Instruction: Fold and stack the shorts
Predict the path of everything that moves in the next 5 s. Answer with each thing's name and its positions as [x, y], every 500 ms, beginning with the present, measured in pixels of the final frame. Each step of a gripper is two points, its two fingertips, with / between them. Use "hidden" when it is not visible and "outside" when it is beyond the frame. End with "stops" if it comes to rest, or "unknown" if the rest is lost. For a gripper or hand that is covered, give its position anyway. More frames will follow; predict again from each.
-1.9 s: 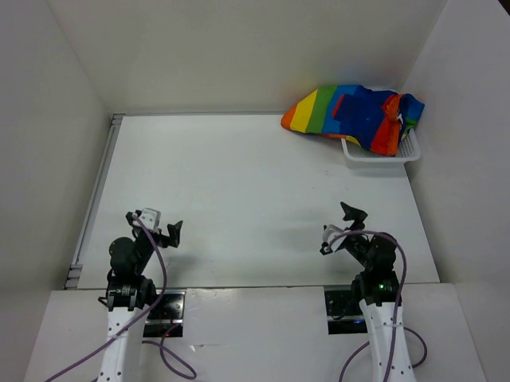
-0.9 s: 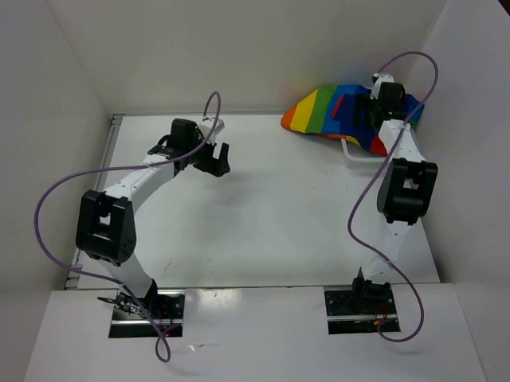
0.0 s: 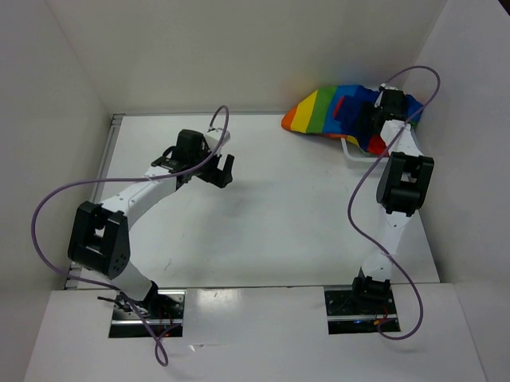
rainbow striped shorts: [355, 116] [355, 116] [354, 116] [353, 113] [324, 84] [269, 139] [252, 180] [249, 184] [251, 180] [246, 168] [244, 161]
robot's left gripper: [212, 168]/[232, 179] [212, 168]/[232, 179] [215, 166]/[234, 176] [212, 163]/[233, 174] [183, 160]/[208, 170] [139, 154]/[169, 160] [176, 177]/[200, 187] [201, 230]/[219, 246] [215, 236]/[215, 236] [216, 94]/[220, 96] [197, 154]/[216, 160]
robot's right gripper: [360, 127]/[380, 131] [384, 128]/[408, 135] [383, 138]/[389, 140] [387, 120]/[387, 120] [342, 2]/[342, 2] [295, 52]/[298, 52] [306, 122]/[330, 121] [316, 164]/[338, 159] [312, 172]/[330, 169] [307, 168]/[325, 166] [308, 162]/[328, 161]

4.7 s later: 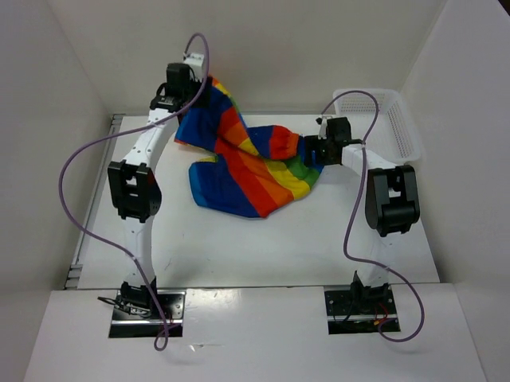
rainbow striped shorts: [242, 161] [245, 162] [242, 162] [232, 168] [229, 167] [231, 165] [234, 166] [235, 178] [240, 195] stops
robot's left gripper: [189, 95]/[210, 99] [191, 176]/[211, 184] [201, 191]/[211, 195] [196, 127]/[204, 130] [209, 160]/[226, 167] [182, 215]/[202, 227] [190, 216]/[199, 221] [183, 230]/[183, 230] [170, 222]/[188, 233] [201, 149]/[221, 155] [240, 133]/[259, 141]
robot's right gripper: [306, 163]/[325, 161] [308, 165]/[328, 165] [311, 170]/[312, 170] [291, 168]/[291, 168] [288, 167]/[288, 167] [291, 169]/[309, 162] [298, 178]/[314, 167] [303, 205]/[304, 204] [302, 205]/[311, 181] [271, 211]/[276, 195] [273, 218]/[279, 201]

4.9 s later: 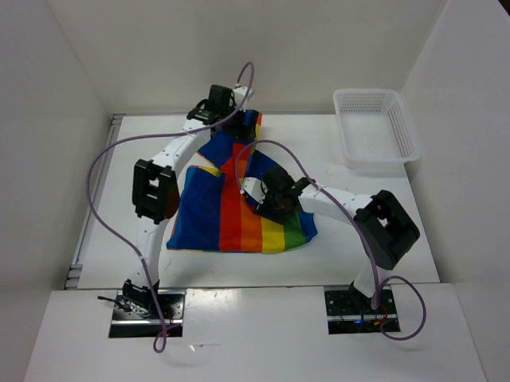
rainbow striped shorts: [240, 195] [240, 197] [240, 197] [240, 197] [241, 198] [241, 198] [240, 198] [239, 194] [240, 194] [247, 212] [252, 225]
robot's left gripper: [236, 128]/[255, 136] [245, 141]/[250, 143] [222, 132]/[222, 132] [180, 178]/[196, 181] [188, 134]/[204, 135] [185, 129]/[203, 131] [196, 142]/[200, 143] [188, 132]/[188, 132] [181, 181]/[181, 181] [182, 230]/[182, 230] [189, 249]/[189, 249]
robot's right gripper: [273, 218]/[279, 201] [273, 215]/[277, 201] [276, 206]/[277, 205] [279, 201]/[279, 201] [279, 200]/[279, 200] [279, 201]/[279, 201] [278, 199]/[278, 199] [284, 180]/[285, 180] [304, 169]/[304, 169] [311, 206]/[311, 206] [319, 230]/[318, 224]

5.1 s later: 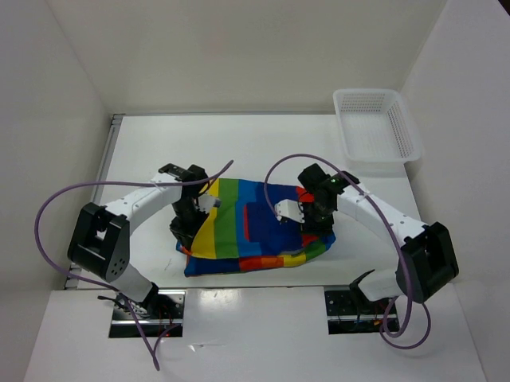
rainbow striped shorts: [253, 227] [253, 227] [253, 226] [244, 192] [239, 181] [238, 181] [239, 181] [239, 180] [238, 179] [238, 179] [240, 189]
robot's left gripper: [188, 250]/[188, 250] [188, 227]/[196, 231] [210, 212]/[217, 216] [204, 178]/[212, 180] [187, 157]/[202, 161] [168, 204]/[183, 205] [172, 210]/[183, 209] [180, 213]/[180, 213] [175, 206]/[175, 206] [171, 204]/[171, 204] [177, 226]/[180, 226]
robot's right gripper: [319, 237]/[317, 222] [300, 217]/[301, 199] [288, 209]/[289, 207] [278, 173]/[279, 172] [269, 149]/[281, 142] [300, 175]/[315, 173] [302, 184]/[315, 184] [301, 188]/[308, 188] [304, 179]/[305, 179] [307, 179]/[308, 178] [307, 194]/[323, 195]

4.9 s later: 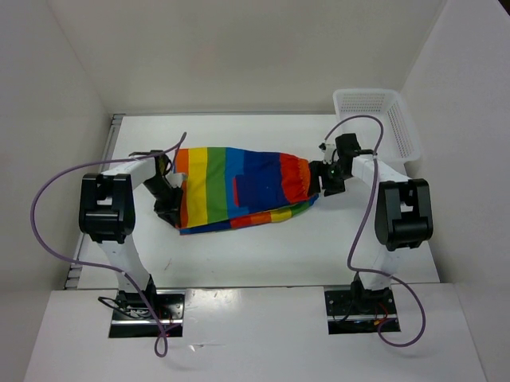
rainbow striped shorts: [241, 189] [238, 189] [240, 184] [246, 176] [236, 178] [226, 181] [223, 181] [220, 181] [219, 180] [217, 179] [215, 178]
robot's left gripper: [177, 226]/[180, 226] [177, 227]/[181, 227] [175, 221]/[181, 220] [191, 184]/[199, 185] [199, 187]/[203, 188] [200, 184]/[204, 184] [179, 174]/[191, 174] [166, 156]/[179, 156] [189, 163]/[200, 164] [185, 167]/[193, 168] [179, 157]/[194, 159]
robot's right gripper: [308, 195]/[324, 195] [307, 193]/[313, 194] [310, 178]/[310, 178] [314, 149]/[315, 149] [253, 145]/[253, 144] [207, 163]/[207, 162] [197, 182]/[201, 171] [190, 185]/[195, 171] [245, 208]/[249, 197] [247, 206]/[247, 206] [237, 199]/[238, 197]

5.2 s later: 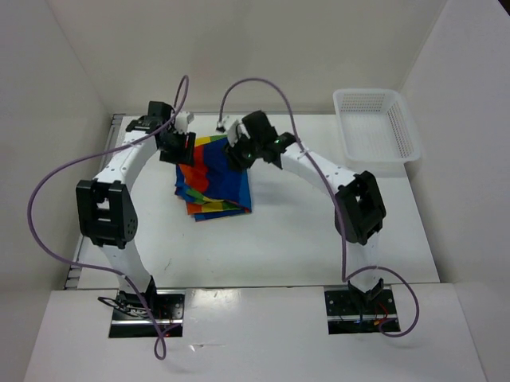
robot's left gripper: [180, 164]/[194, 166] [181, 188]/[195, 189] [187, 195]/[187, 195] [181, 195]/[183, 196] [174, 191]/[188, 193] [175, 161]/[189, 163] [184, 163]/[184, 163] [190, 155]/[202, 157] [162, 147]/[186, 150] [114, 176]/[140, 171] [116, 176]/[141, 171]
robot's right gripper: [229, 168]/[235, 160] [228, 144]/[240, 139] [234, 147]/[235, 147] [238, 146]/[238, 146] [238, 152]/[252, 148] [249, 194]/[261, 190] [250, 202]/[250, 202] [262, 211]/[270, 207] [280, 163]/[299, 151] [350, 149]/[377, 145] [348, 157]/[376, 153]

